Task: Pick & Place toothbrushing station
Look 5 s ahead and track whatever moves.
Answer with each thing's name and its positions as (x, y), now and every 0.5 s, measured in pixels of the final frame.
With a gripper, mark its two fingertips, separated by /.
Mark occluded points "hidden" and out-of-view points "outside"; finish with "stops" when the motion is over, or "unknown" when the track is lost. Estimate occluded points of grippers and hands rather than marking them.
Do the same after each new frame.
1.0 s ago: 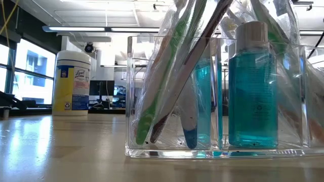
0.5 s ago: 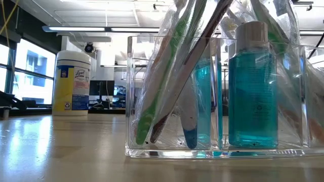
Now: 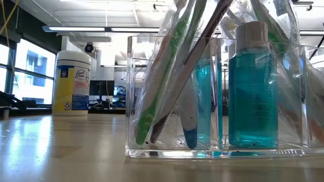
wrapped blue and white toothbrush: hidden hidden hidden (166, 14) (161, 28) (156, 42) (151, 53) (146, 55) stops
left gripper: outside outside outside outside outside outside (178, 37)/(192, 21) (172, 32)/(201, 10) (174, 4)/(204, 0) outside outside

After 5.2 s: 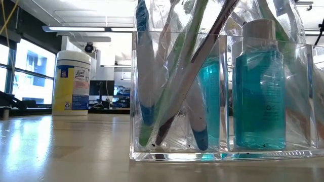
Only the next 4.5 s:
left gripper: outside outside outside outside (51, 24)/(64, 15) (49, 36)/(59, 24) (48, 51)/(52, 37) stops
right gripper: outside outside outside outside (297, 30)/(293, 16) (293, 36)/(289, 22) (288, 42)/(284, 29) (291, 41)/(286, 28) (293, 39)/(289, 26) (296, 38)/(291, 25)

